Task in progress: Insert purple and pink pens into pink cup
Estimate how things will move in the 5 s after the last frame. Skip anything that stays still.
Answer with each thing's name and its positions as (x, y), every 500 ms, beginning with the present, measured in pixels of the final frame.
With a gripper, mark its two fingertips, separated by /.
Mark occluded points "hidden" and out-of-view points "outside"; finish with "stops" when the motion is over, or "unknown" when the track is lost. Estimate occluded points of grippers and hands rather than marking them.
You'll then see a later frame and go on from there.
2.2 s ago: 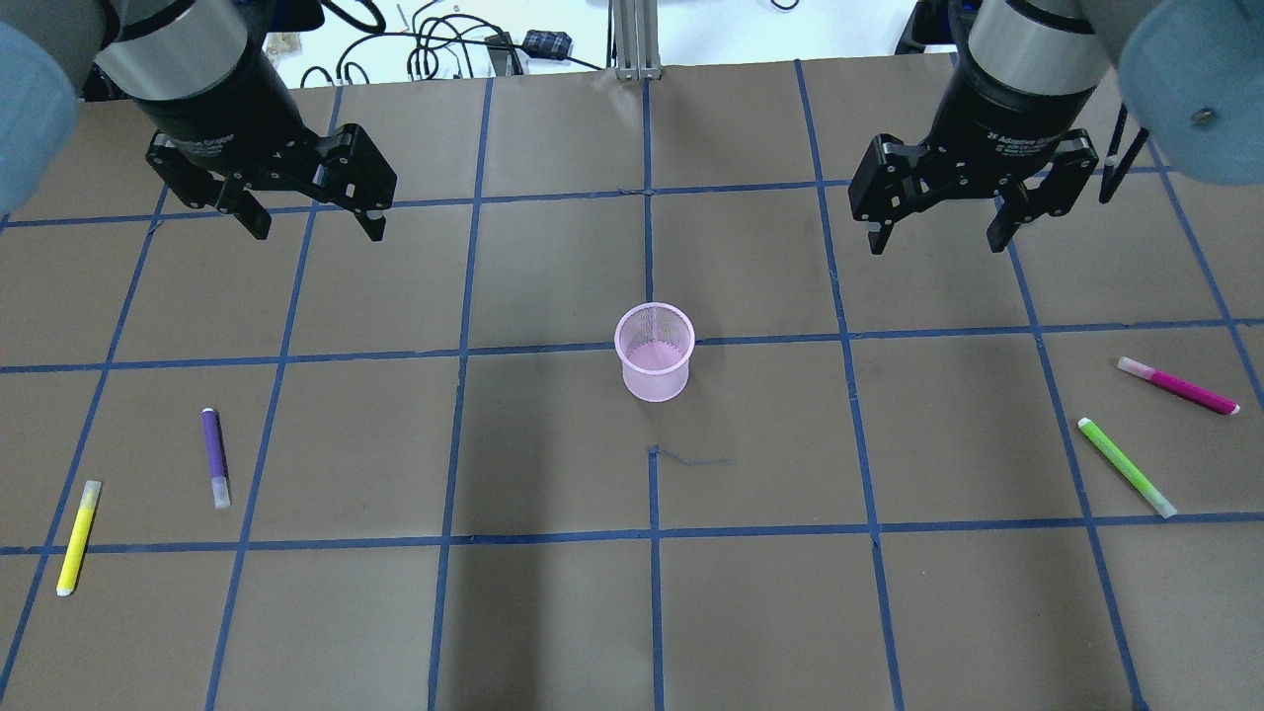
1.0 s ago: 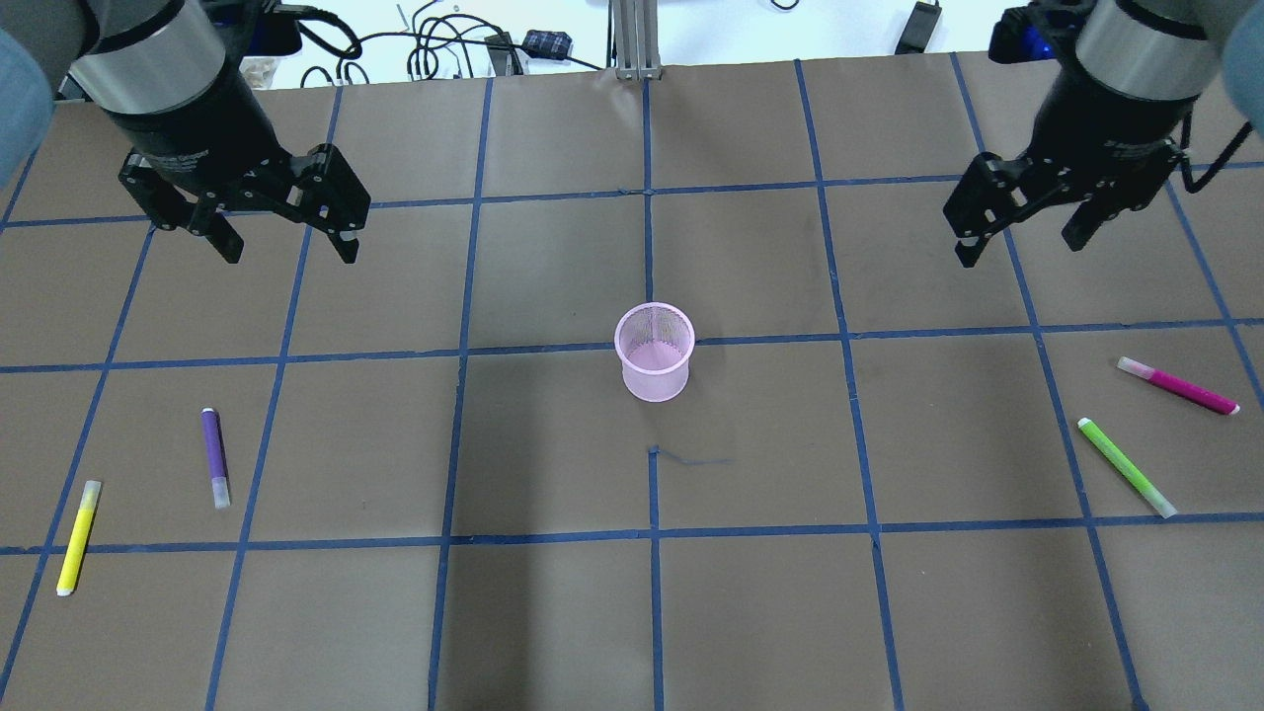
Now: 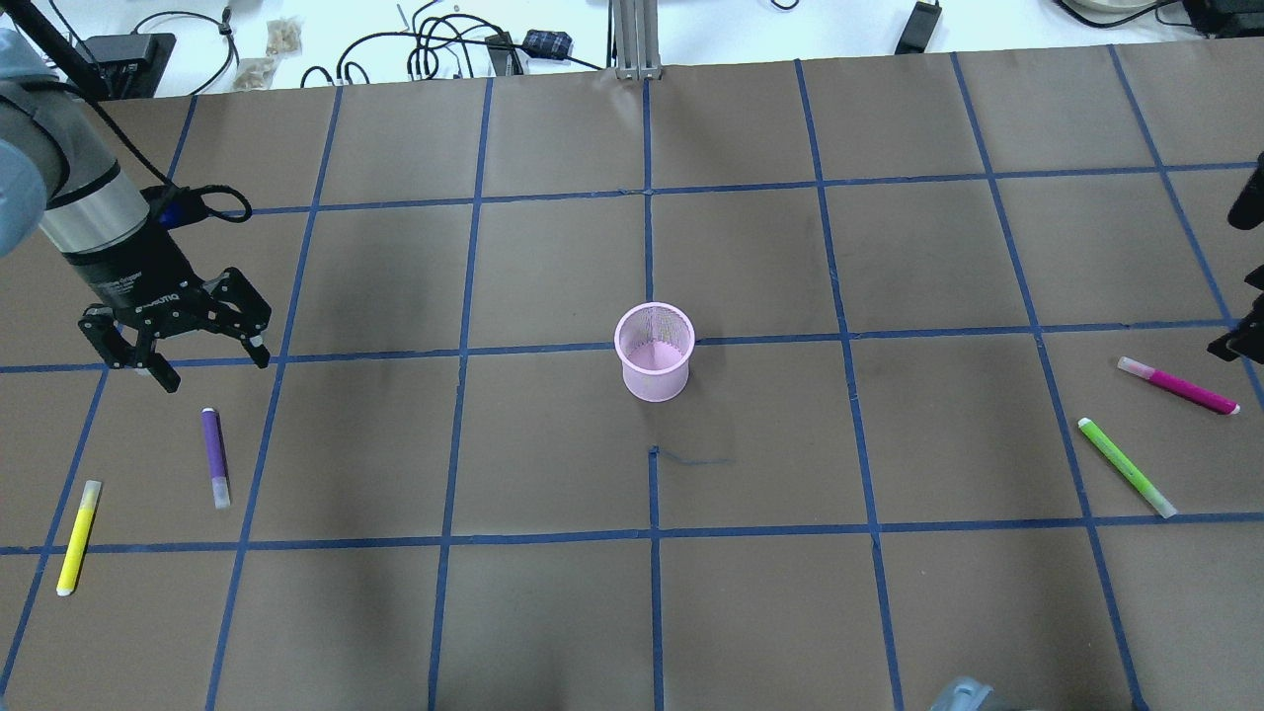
pink pen: (1179, 385) (1179, 385) (1179, 385) (1179, 385) (1179, 385) (1179, 385) (1180, 386) (1182, 380) (1155, 327) (1012, 309) (868, 292)
robot's left gripper: (180, 388)/(263, 365) (192, 414)/(263, 391) (181, 429)/(247, 407) (183, 436)/(247, 414) (189, 433)/(249, 413) (196, 436)/(250, 419) (207, 438)/(228, 433) (205, 435)/(218, 432) (199, 425)/(212, 422) stops
robot's right gripper: (1224, 350)/(1260, 285) (1254, 392)/(1262, 323) (1243, 412)/(1240, 345) (1230, 424)/(1225, 359) (1235, 426)/(1231, 366) (1238, 425)/(1235, 387) (1244, 422)/(1242, 407) (1256, 421)/(1254, 406) (1233, 355)/(1232, 340) (1092, 281)/(1093, 266) (934, 274)/(937, 258)

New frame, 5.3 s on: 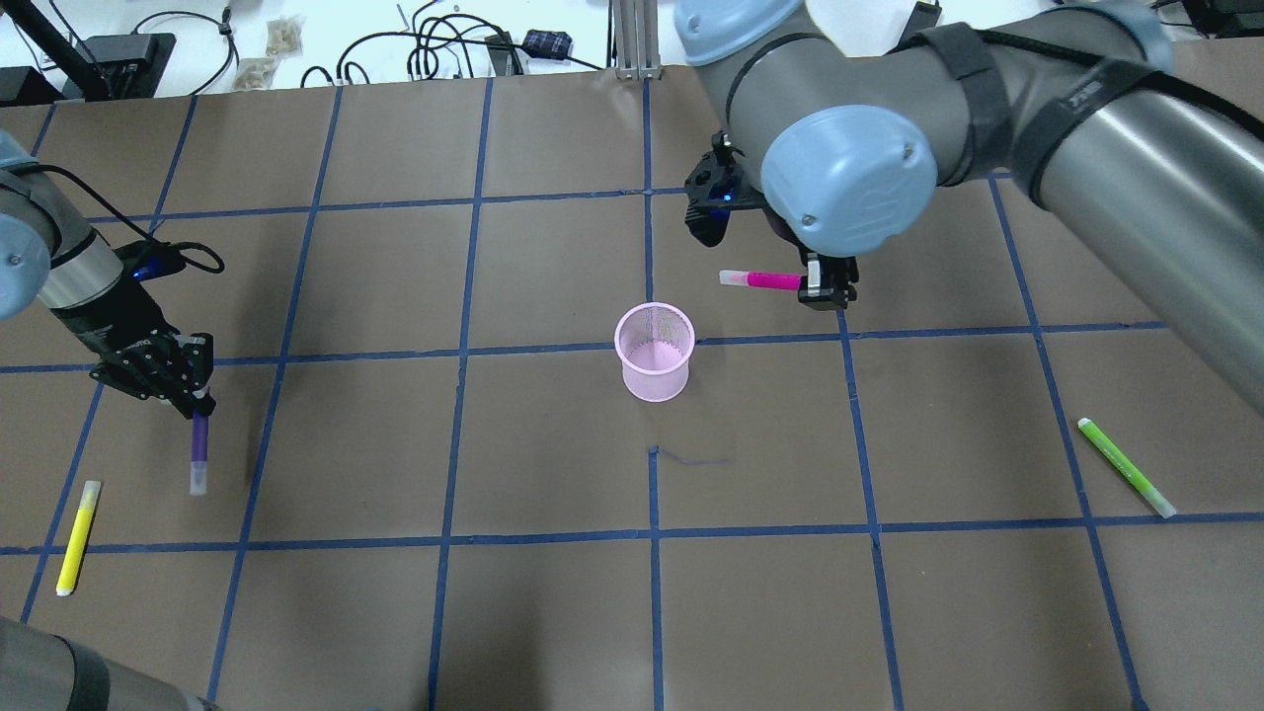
purple pen: (199, 444) (213, 429) (261, 390) (271, 376) (281, 363) (316, 329) (404, 294) (496, 290) (585, 298) (629, 304) (630, 308)
pink pen: (772, 280) (692, 315) (675, 340) (668, 346) stops
robot's left gripper: (197, 413)/(211, 411) (204, 403)/(218, 400) (259, 357)/(271, 354) (277, 340)/(290, 338) (278, 330)/(291, 328) (304, 288)/(318, 287) (376, 258)/(390, 254) (525, 239)/(539, 232) (586, 262)/(599, 254) (606, 277)/(619, 268) (605, 284)/(617, 276)
robot's right gripper: (852, 299)/(855, 282) (770, 325)/(772, 308) (751, 344)/(752, 327) (740, 345)/(741, 329) (734, 335)/(736, 312) (821, 281)/(854, 224) (877, 221)/(972, 193) (866, 191)/(970, 191) (872, 204)/(977, 214) stops

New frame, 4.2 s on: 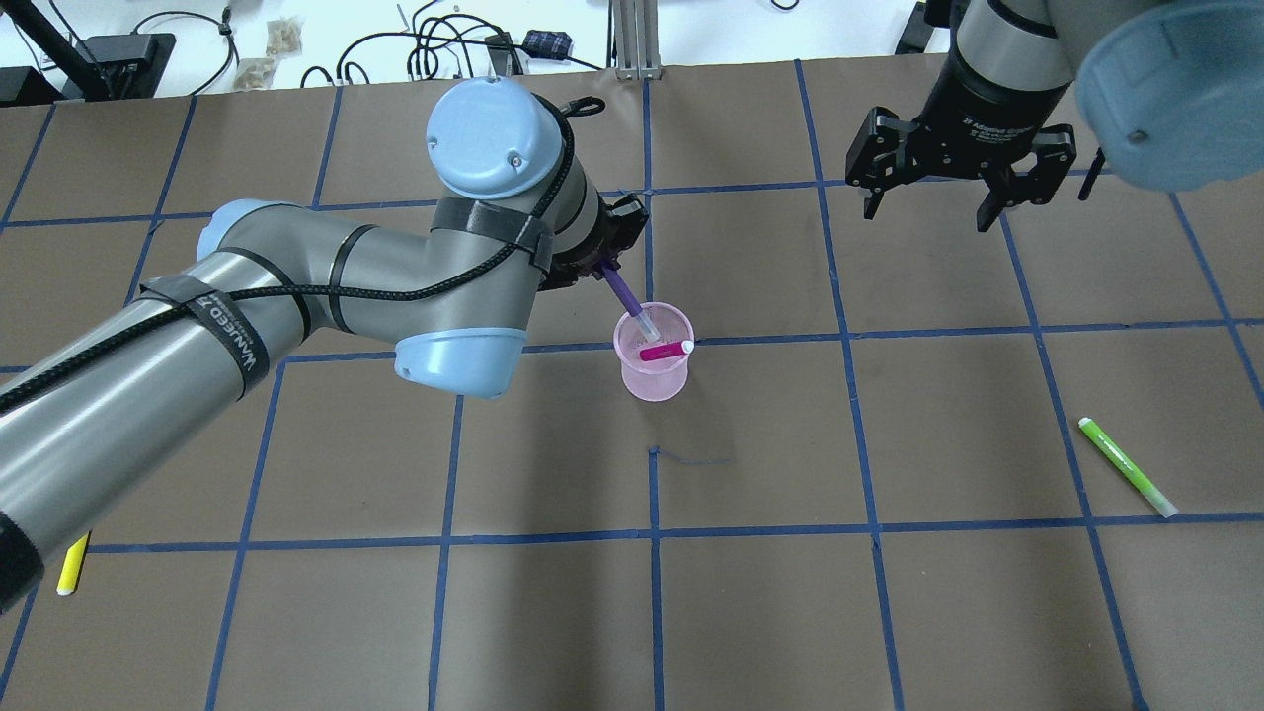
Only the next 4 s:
purple pen: (628, 302) (629, 306) (630, 311) (628, 316) (630, 326) (638, 331) (650, 338) stops
robot's left gripper: (599, 270)/(612, 262) (609, 283)/(622, 274) (601, 280)/(614, 272) (598, 284)/(611, 276) (602, 294)/(615, 286) (602, 297)/(616, 288) (592, 298)/(626, 278) (520, 247)/(578, 220) (397, 230)/(483, 220)

